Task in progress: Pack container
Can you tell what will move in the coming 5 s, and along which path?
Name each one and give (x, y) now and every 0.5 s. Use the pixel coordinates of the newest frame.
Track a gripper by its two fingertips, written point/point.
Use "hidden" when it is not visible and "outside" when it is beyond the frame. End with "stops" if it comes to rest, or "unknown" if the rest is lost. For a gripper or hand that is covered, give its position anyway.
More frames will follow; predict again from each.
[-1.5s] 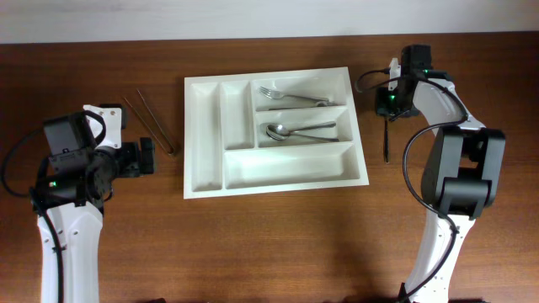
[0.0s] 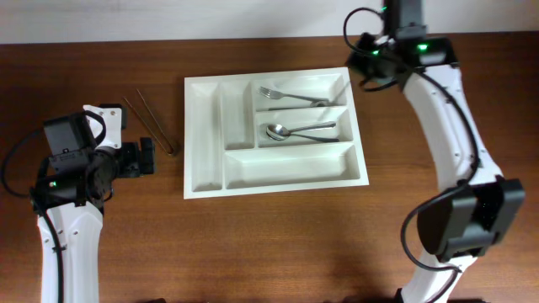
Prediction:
metal fork: (344, 87) (291, 88) (292, 91) (302, 105) stops
robot's left gripper: (107, 148)/(152, 146) (107, 148)/(152, 146) (107, 148)/(152, 146) (107, 148)/(152, 146) (107, 148)/(152, 146) (127, 152)/(168, 150) (123, 162)/(156, 144) (134, 132)/(166, 120) (146, 140)/(170, 128) (154, 139)/(166, 134) (151, 134)/(155, 133)
robot's right gripper: (350, 66)/(350, 66) (317, 73)/(317, 73) (312, 73)/(314, 79) (327, 39)/(332, 46) (446, 34)/(461, 41) (488, 82)/(521, 112) (485, 81)/(521, 114) (482, 87)/(519, 121) (478, 96)/(515, 130) stops

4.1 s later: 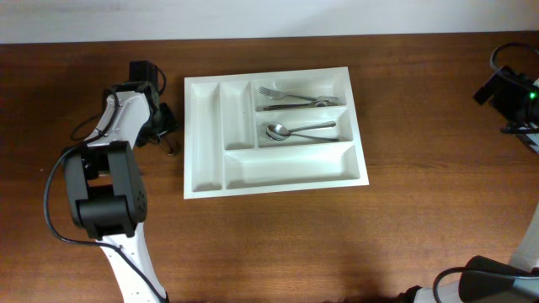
metal tongs: (152, 124) (153, 125) (147, 118) (181, 85) (207, 87) (207, 103) (207, 120) (209, 132) (210, 136) stops
robot's left gripper: (148, 139)/(169, 129) (157, 140)/(162, 138) (148, 130)/(151, 128) (184, 99)/(189, 100) (197, 104)/(203, 106) (204, 118)/(209, 118) (204, 134)/(210, 134) (173, 130)/(200, 131) (76, 163)/(108, 152) (92, 190)/(108, 173) (89, 176)/(104, 162)

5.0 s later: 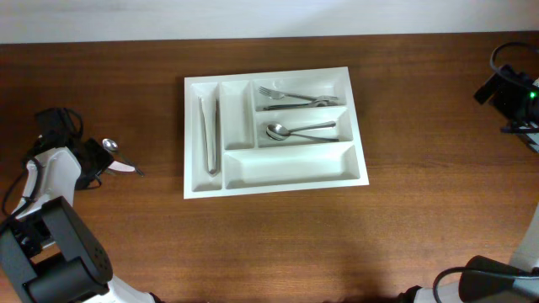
small metal teaspoon: (91, 162) (91, 162) (91, 162) (91, 162) (91, 162) (91, 162) (94, 164) (96, 165) (103, 166) (101, 143) (179, 129)
robot's left gripper: (89, 176)/(104, 162) (67, 180)/(84, 164) (71, 171)/(85, 159) (66, 170)/(82, 158) (68, 165)/(83, 155) (70, 163)/(83, 154) (80, 156)/(93, 149) (81, 157)/(88, 153) (91, 156)/(91, 156) (74, 132)/(74, 132) (192, 105)/(192, 105)
robot's right gripper: (479, 95)/(515, 129) (479, 95)/(515, 129) (478, 96)/(515, 130) (477, 96)/(513, 130) (476, 95)/(511, 129) (475, 95)/(511, 129) (473, 95)/(508, 129) (471, 99)/(506, 133) stops

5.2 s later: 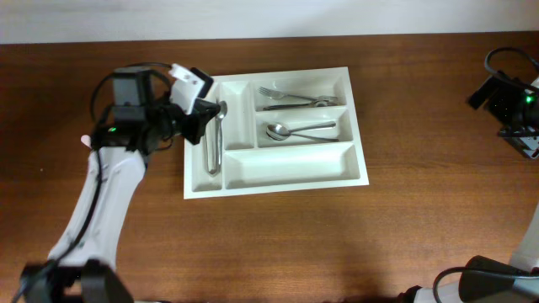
small metal teaspoon: (220, 126) (226, 126) (232, 126) (237, 125) stops
robot's left gripper: (218, 107)/(218, 107) (223, 95)/(223, 95) (207, 93)/(231, 101) (90, 126)/(128, 118) (108, 160)/(135, 144) (102, 150)/(126, 137) (101, 147)/(125, 135) (103, 147)/(126, 137) (107, 146)/(126, 139) (110, 145)/(125, 139) (112, 143)/(123, 139)

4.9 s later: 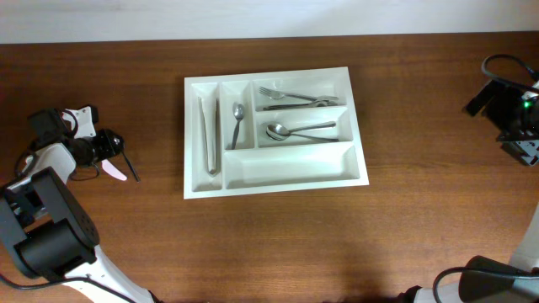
robot's left gripper: (112, 143)/(122, 139) (117, 140)/(129, 136) (118, 142)/(130, 139) (98, 148)/(110, 142) (102, 138)/(116, 135) (110, 142)/(124, 140) (118, 140)/(129, 139) (120, 140)/(127, 139) (123, 140)/(123, 140) (124, 146)/(131, 145) (134, 145)/(139, 145)

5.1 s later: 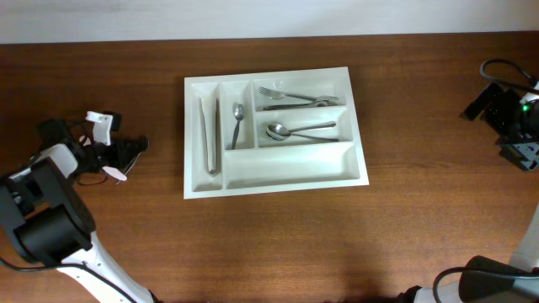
small metal teaspoon: (133, 160) (134, 160) (135, 160) (182, 144) (229, 129) (239, 125) stops
pink plastic knife: (103, 161) (107, 157) (107, 157) (107, 157) (107, 157) (107, 155) (107, 154) (107, 154) (107, 154) (108, 151) (110, 147)
robot's left gripper: (138, 144)/(143, 144) (142, 144)/(142, 144) (133, 141)/(133, 141) (147, 139)/(151, 139) (153, 137)/(159, 138) (171, 128)/(178, 131) (171, 122)/(178, 125) (165, 126)/(172, 129) (164, 131)/(171, 133) (156, 135)/(162, 137) (161, 131)/(163, 132)

